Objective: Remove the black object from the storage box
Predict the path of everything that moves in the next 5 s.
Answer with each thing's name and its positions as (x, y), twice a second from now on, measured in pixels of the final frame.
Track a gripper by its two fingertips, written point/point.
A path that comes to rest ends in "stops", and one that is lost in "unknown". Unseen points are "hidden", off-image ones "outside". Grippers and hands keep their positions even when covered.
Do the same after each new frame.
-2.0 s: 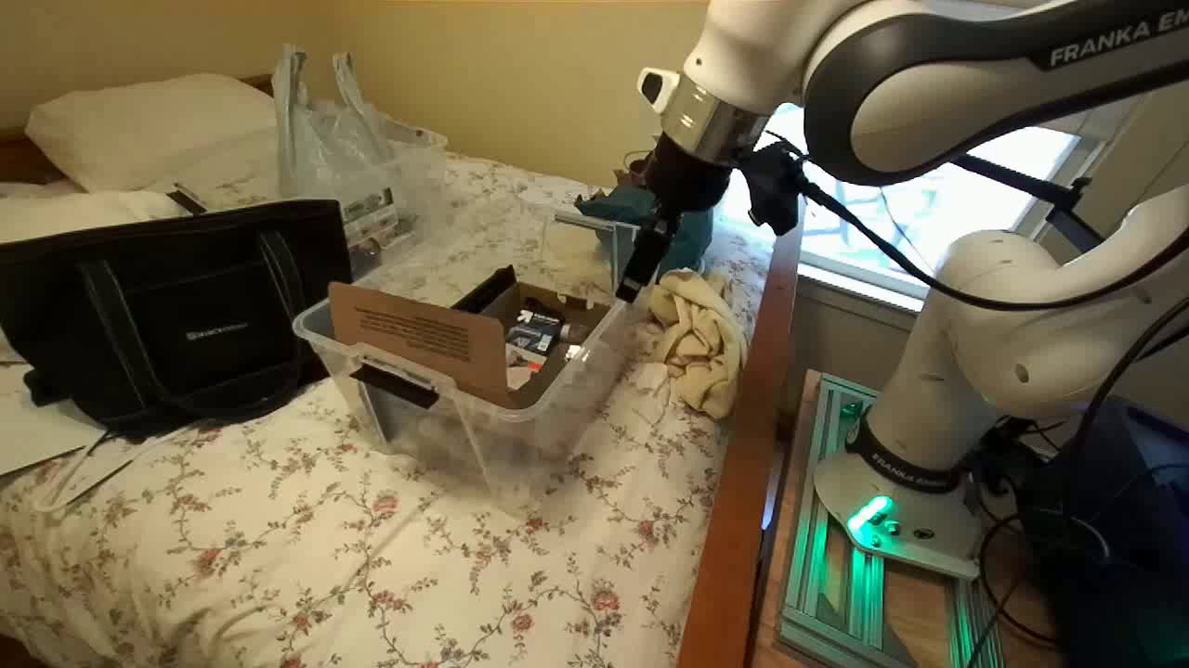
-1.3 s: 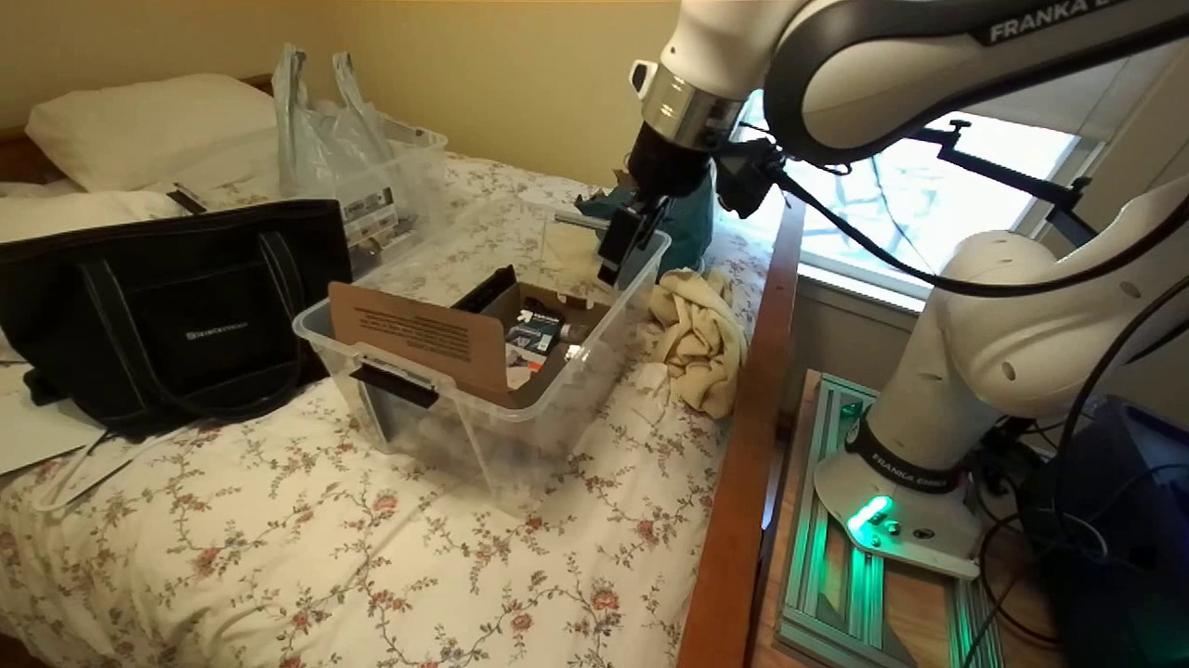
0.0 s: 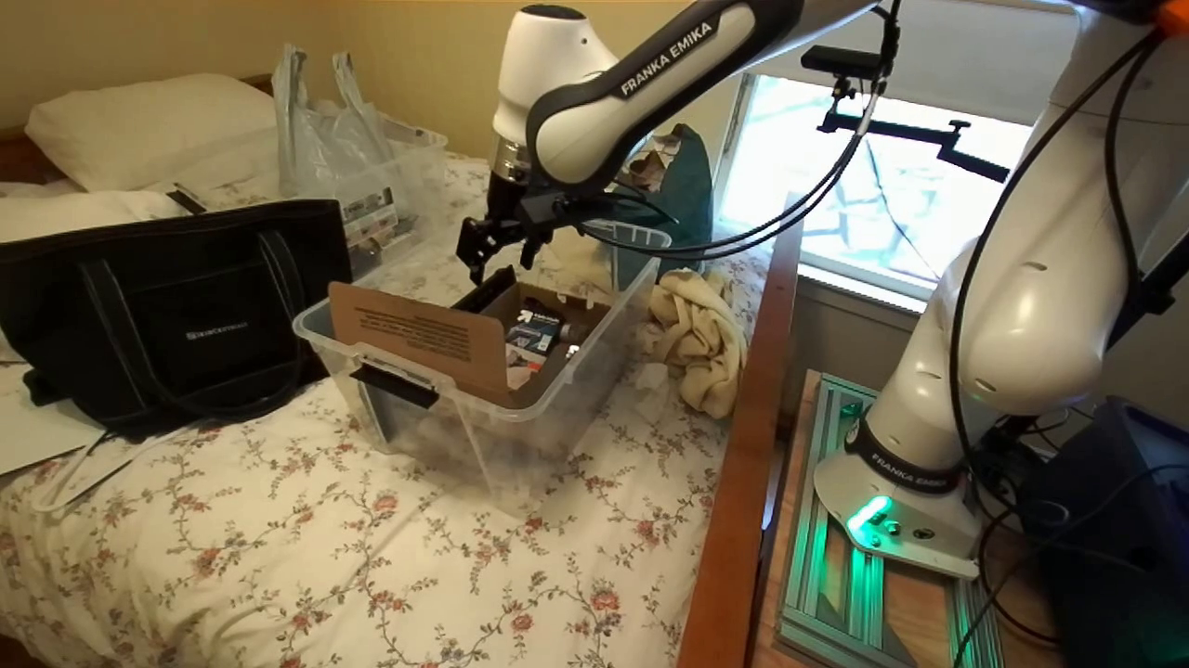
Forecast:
gripper: (524, 266)/(478, 281) (544, 275)/(499, 288) (559, 288)/(518, 304) (548, 307)/(514, 328) (543, 325)/(511, 348) (540, 344)/(509, 369) (533, 348)/(502, 372) (526, 348)/(498, 369) (521, 354)/(508, 363) (518, 335)/(517, 336) (529, 324)/(518, 330)

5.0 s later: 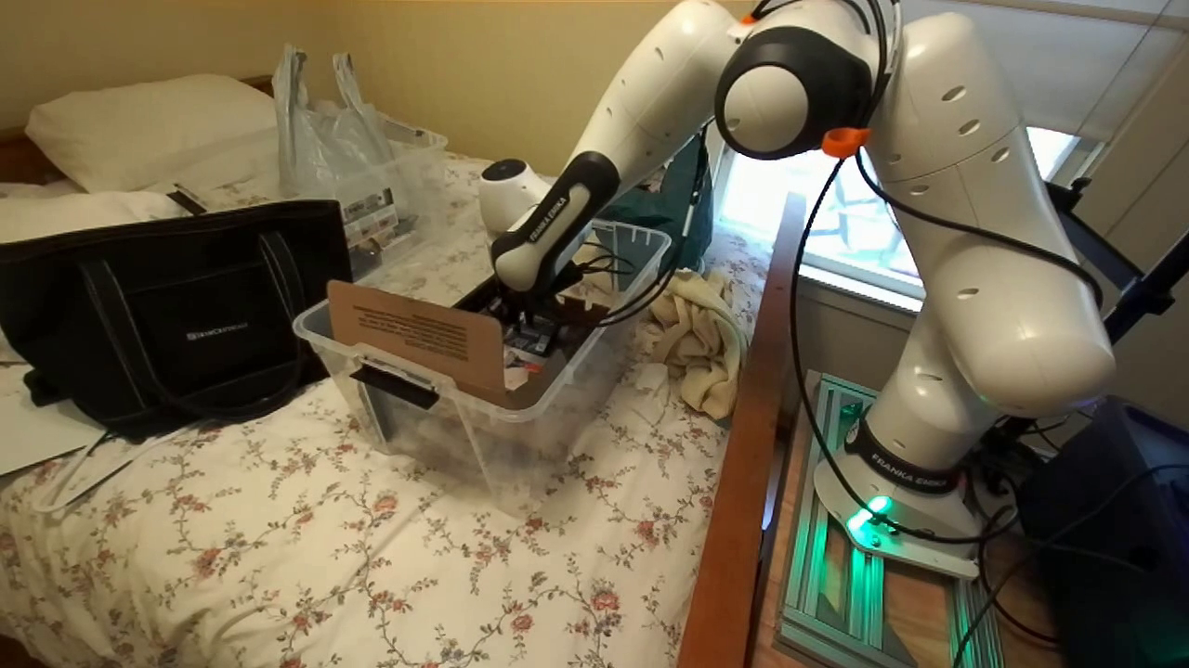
gripper: (529, 324)/(518, 330) (539, 338)/(512, 357) (539, 348)/(507, 373) (536, 357)/(505, 382) (531, 361)/(508, 378) (525, 365)/(519, 368) (521, 368)/(521, 368) (518, 362)/(518, 362) (516, 342)/(514, 342) (540, 330)/(519, 339) (560, 324)/(520, 336)

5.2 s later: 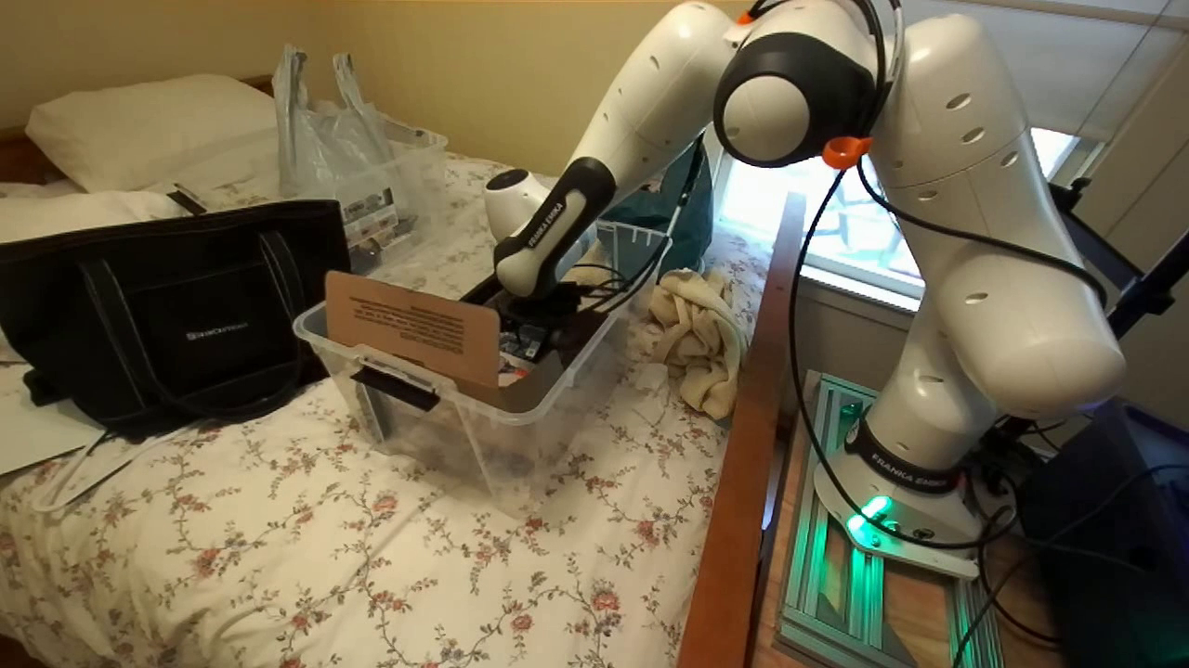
gripper: (563, 330)/(522, 340) (560, 344)/(519, 349) (552, 345)/(511, 343) (543, 346)/(507, 340) (535, 344)/(517, 340) (533, 342)/(533, 342) (532, 337)/(531, 336) (531, 314)/(511, 305) (536, 315)/(498, 298) (537, 326)/(498, 311) (537, 326)/(498, 311)

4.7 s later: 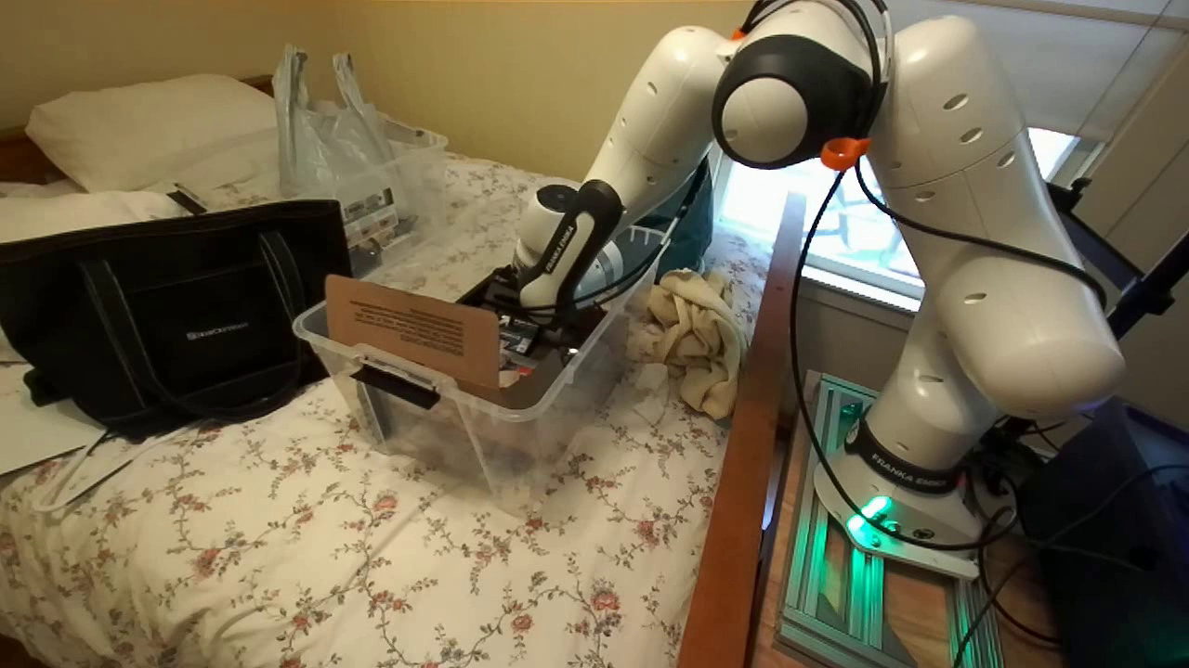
small black package with label: (517, 334) (517, 334) (517, 334) (517, 334) (513, 331) (509, 320) (504, 309) (497, 290) (488, 265) (479, 239) (477, 229)
gripper: (537, 326)/(498, 311) (540, 330)/(501, 316) (541, 340)/(503, 326) (535, 344)/(499, 327) (528, 342)/(503, 329) (509, 320)/(503, 316) (508, 301)/(504, 298) (512, 268)/(507, 265) (496, 241)/(491, 237) (485, 216)/(480, 212) (488, 214)/(483, 210)

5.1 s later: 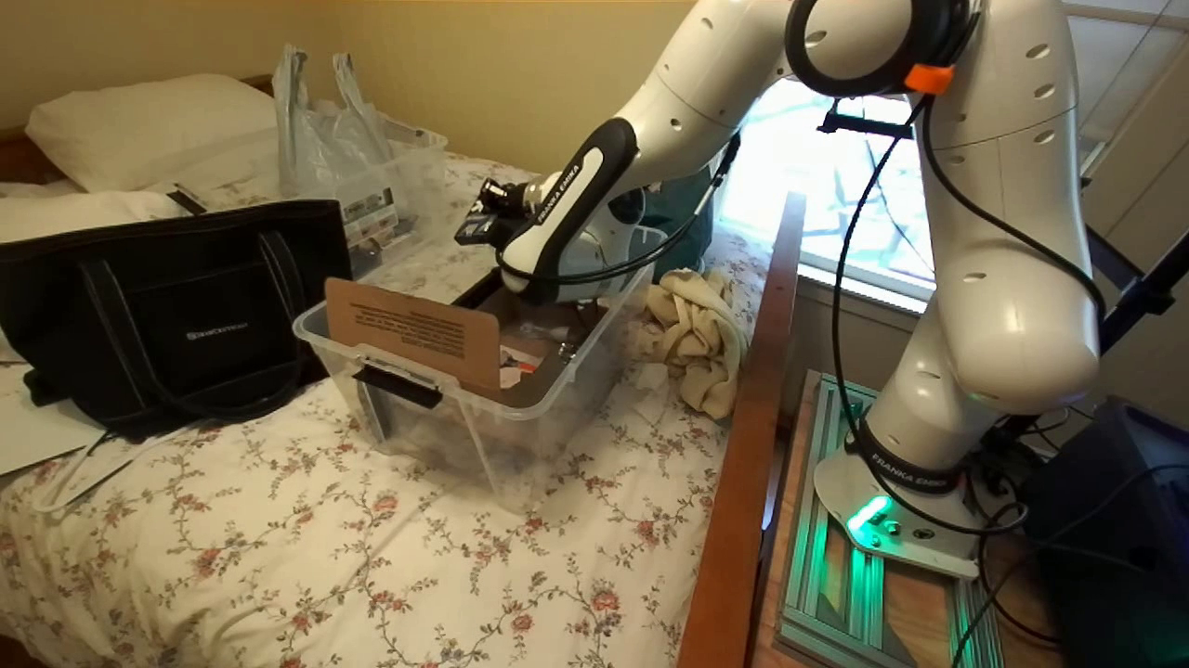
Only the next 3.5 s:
small black package with label: (478, 228) (451, 207) (420, 197) (408, 210) (416, 252) (429, 301) stops
gripper: (488, 213)/(483, 209) (466, 191)/(461, 186) (439, 178)/(433, 173) (424, 180)/(419, 175) (431, 190)/(406, 173) (438, 191)/(394, 161) (430, 196)/(383, 170) (417, 195)/(367, 179)

